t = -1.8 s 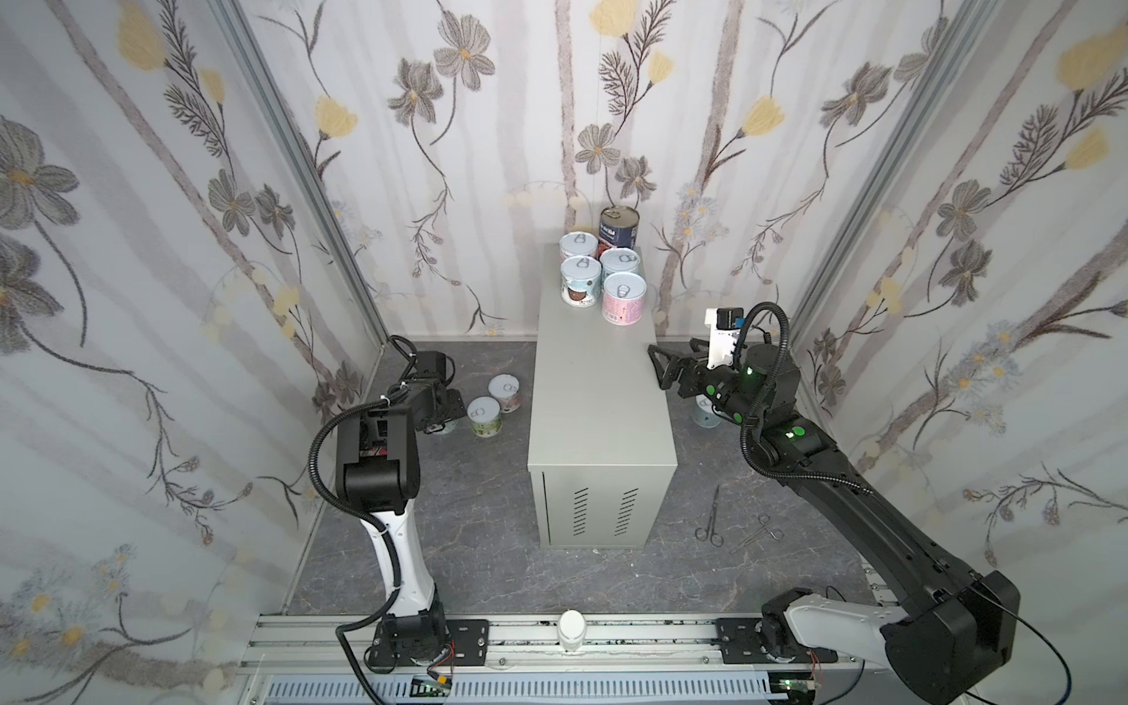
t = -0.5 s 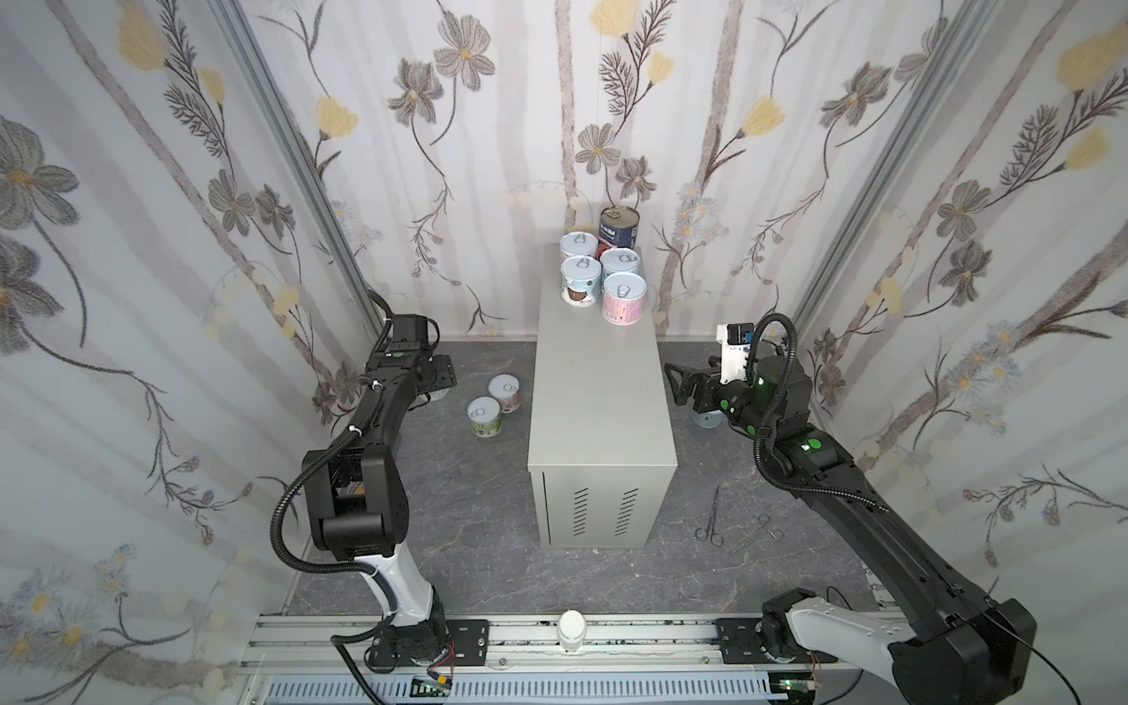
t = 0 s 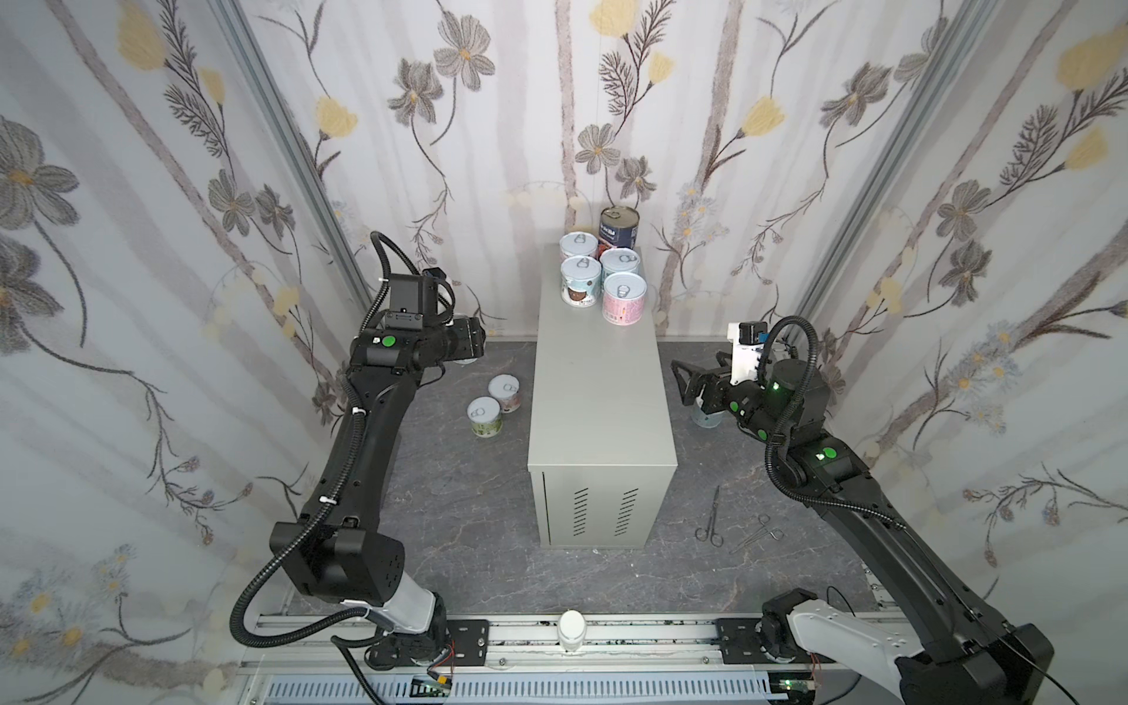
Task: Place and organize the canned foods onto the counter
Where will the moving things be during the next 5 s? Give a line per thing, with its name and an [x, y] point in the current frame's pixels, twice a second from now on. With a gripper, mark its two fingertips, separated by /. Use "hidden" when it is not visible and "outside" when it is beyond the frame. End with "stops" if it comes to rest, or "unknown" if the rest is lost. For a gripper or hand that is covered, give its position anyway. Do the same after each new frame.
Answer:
teal-label pull-tab can: [457, 342] [500, 330] [548, 333] [567, 333] [571, 335] [571, 335] [571, 335] [571, 334] [571, 333] [570, 324] [571, 315]
robot's left gripper: [448, 339]/[483, 335] [496, 330]/[531, 334] [540, 333]/[575, 341] [559, 328]/[595, 339] [558, 324]/[598, 338] [541, 340]/[584, 356] [532, 355]/[573, 371] [537, 347]/[574, 362] [545, 343]/[579, 357] [549, 334]/[582, 347] [550, 326]/[582, 337]

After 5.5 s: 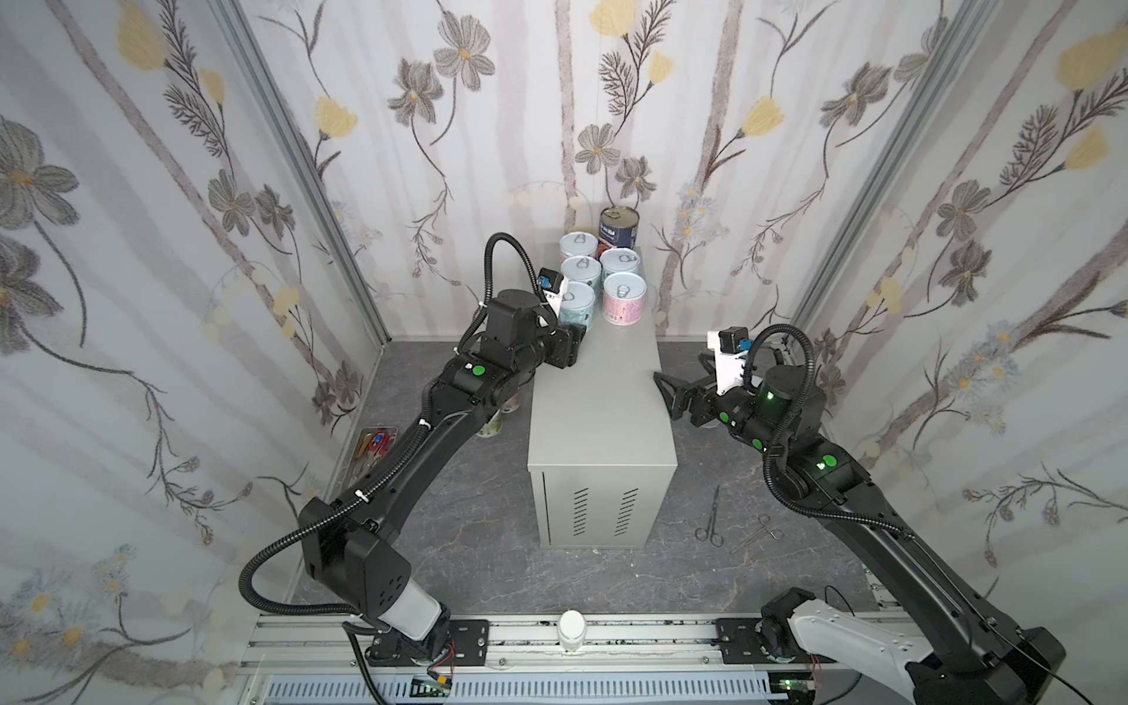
robot's left gripper: [552, 318]/[584, 329] [559, 315]/[591, 327] [560, 315]/[592, 327] [560, 314]/[592, 326] [560, 312]/[592, 324] [558, 311]/[591, 323] [557, 311]/[591, 323] [557, 310]/[591, 323] [543, 313]/[584, 328] [498, 324]/[549, 343] [474, 344]/[527, 359]
robot's right gripper: [655, 376]/[697, 358] [653, 372]/[695, 354] [651, 369]/[694, 351] [651, 369]/[694, 351] [651, 368]/[693, 350] [650, 368]/[693, 350] [651, 367]/[694, 350] [652, 368]/[696, 350] [654, 367]/[697, 348] [719, 369]/[767, 375] [713, 388]/[750, 406]

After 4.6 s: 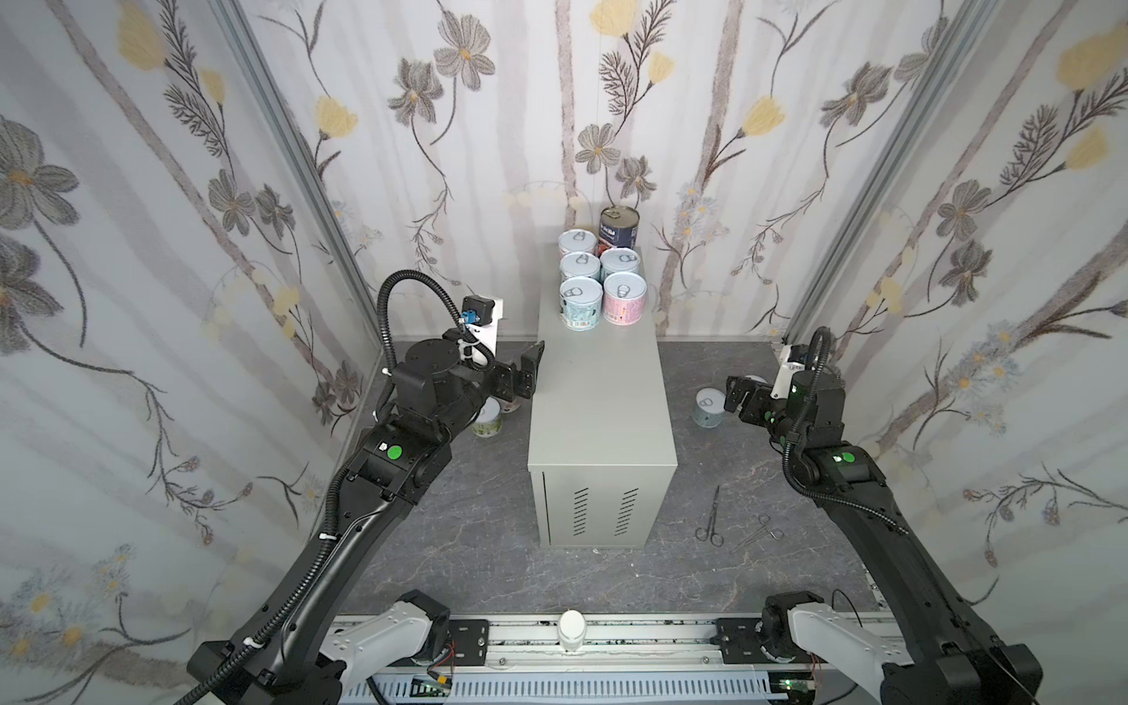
teal-label pull-tab can: [708, 409] [708, 409] [708, 409] [707, 409] [706, 406] [708, 400] [710, 394] [715, 339] [671, 328] [634, 332] [626, 337]
robot's left gripper: [489, 328]/[542, 345] [469, 345]/[523, 359] [453, 344]/[509, 356] [440, 342]/[496, 351] [439, 344]/[494, 353] [439, 350]/[493, 357] [441, 354]/[494, 360] [441, 352]/[493, 358] [437, 352]/[491, 358] [422, 356]/[480, 361] [409, 358]/[470, 363]
robot's right gripper: [728, 379]/[773, 391] [709, 387]/[745, 404] [694, 390]/[730, 405] [687, 394]/[724, 405] [688, 404]/[721, 412] [693, 406]/[720, 412] [694, 396]/[723, 402] [699, 337]/[734, 339] [668, 326]/[708, 322] [615, 347]/[654, 338] [608, 341]/[647, 333]

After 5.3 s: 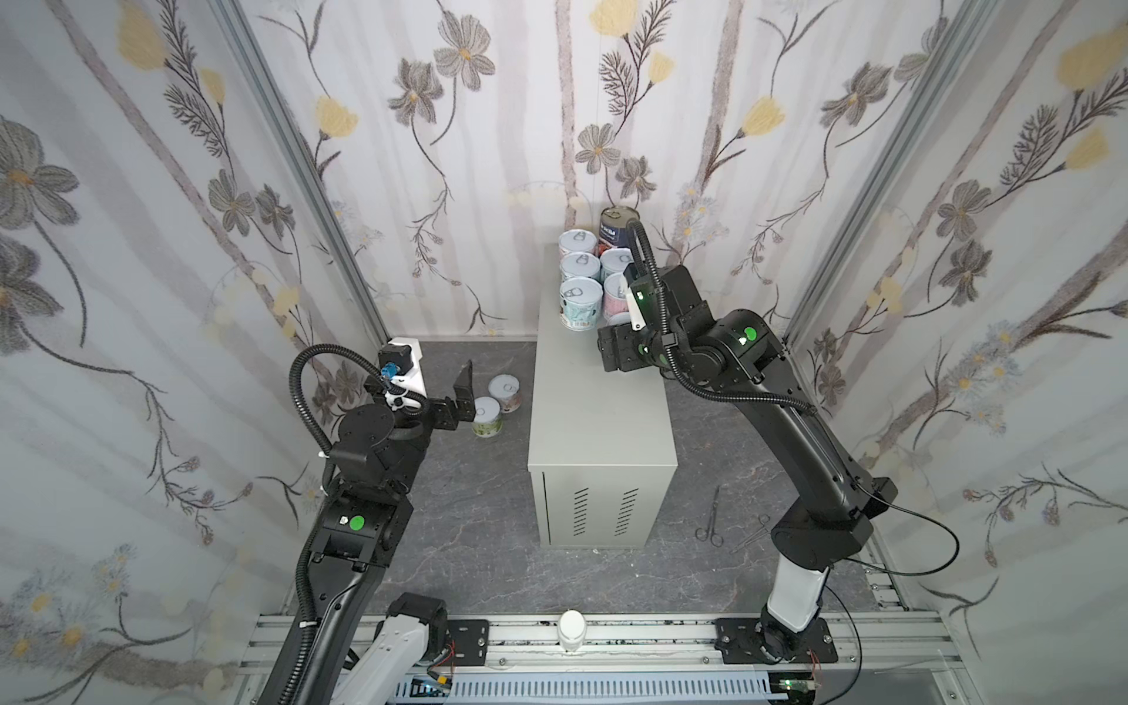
robot's left gripper: [407, 358]/[468, 363] [409, 358]/[470, 364] [414, 357]/[474, 364] [413, 360]/[474, 367] [410, 360]/[471, 367] [408, 361]/[470, 368] [420, 337]/[481, 348] [439, 308]/[497, 324] [450, 297]/[505, 312] stops
robot's right gripper: [601, 342]/[649, 333] [601, 354]/[653, 341] [625, 364]/[665, 356] [611, 355]/[650, 345] [617, 336]/[653, 329] [601, 345]/[644, 335] [694, 302]/[744, 302] [694, 288]/[734, 291] [668, 274]/[708, 274] [656, 272]/[696, 270] [651, 276]/[691, 272]

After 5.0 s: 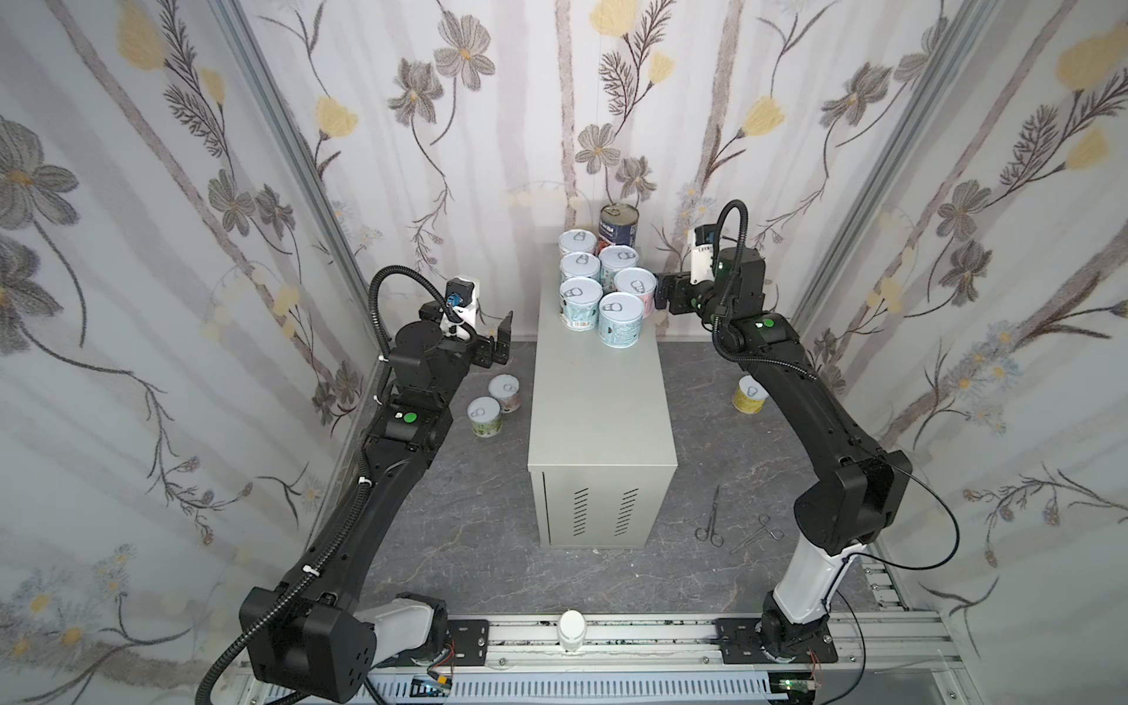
robot's left gripper: [455, 298]/[509, 314] [465, 293]/[518, 311] [474, 291]/[525, 309] [490, 293]/[540, 313] [493, 287]/[544, 308] [507, 290]/[556, 314] [531, 295]/[577, 322] [536, 293]/[581, 319] [534, 290]/[580, 314] [536, 294]/[581, 321] [550, 299]/[594, 325]
robot's right gripper: [651, 276]/[691, 272] [647, 280]/[688, 273] [645, 281]/[688, 273] [644, 281]/[686, 274] [640, 283]/[682, 275] [646, 286]/[690, 277] [655, 291]/[700, 282] [649, 300]/[693, 291] [650, 300]/[693, 291] [656, 303]/[700, 290] [659, 306]/[704, 294]

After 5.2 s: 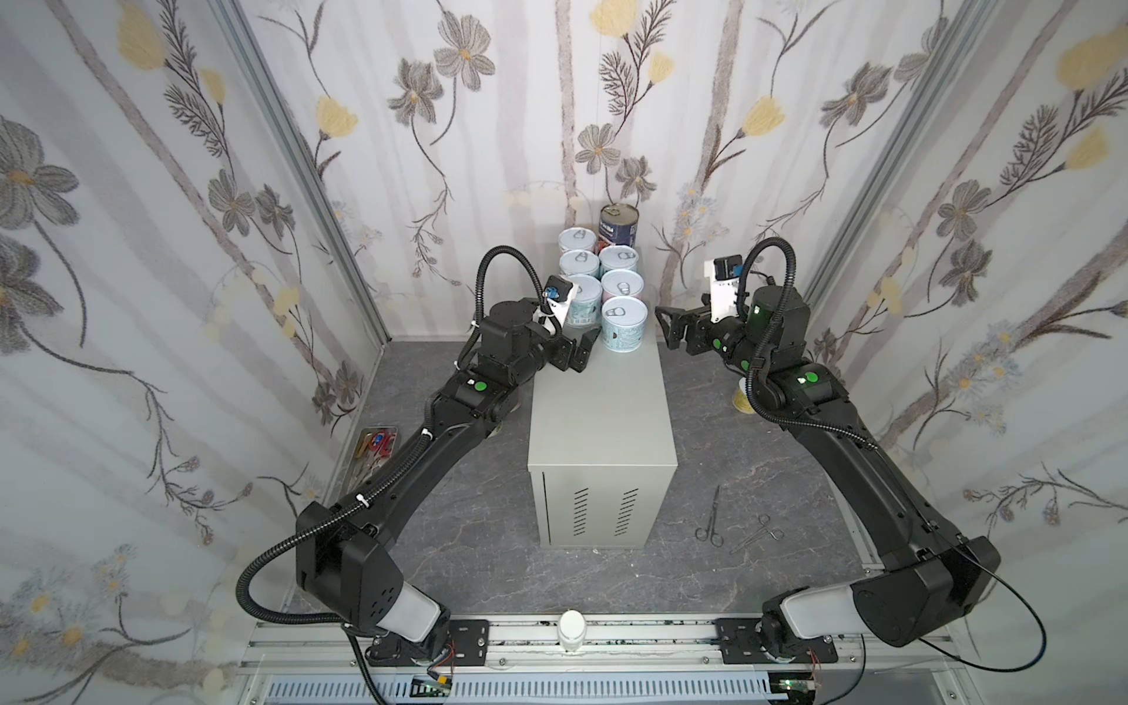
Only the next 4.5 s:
robot's left gripper: [554, 303]/[598, 329] [556, 303]/[602, 329] [531, 303]/[581, 329] [439, 326]/[494, 329] [451, 377]/[493, 367] [458, 404]/[498, 394] [465, 416]/[505, 408] [472, 420]/[505, 415] [475, 421]/[504, 416] [468, 402]/[499, 398]
robot's right gripper: [656, 310]/[701, 298] [654, 315]/[697, 303] [670, 314]/[714, 306] [681, 315]/[724, 311] [685, 323]/[727, 325] [686, 334]/[728, 337] [682, 338]/[723, 341] [692, 321]/[734, 324] stops

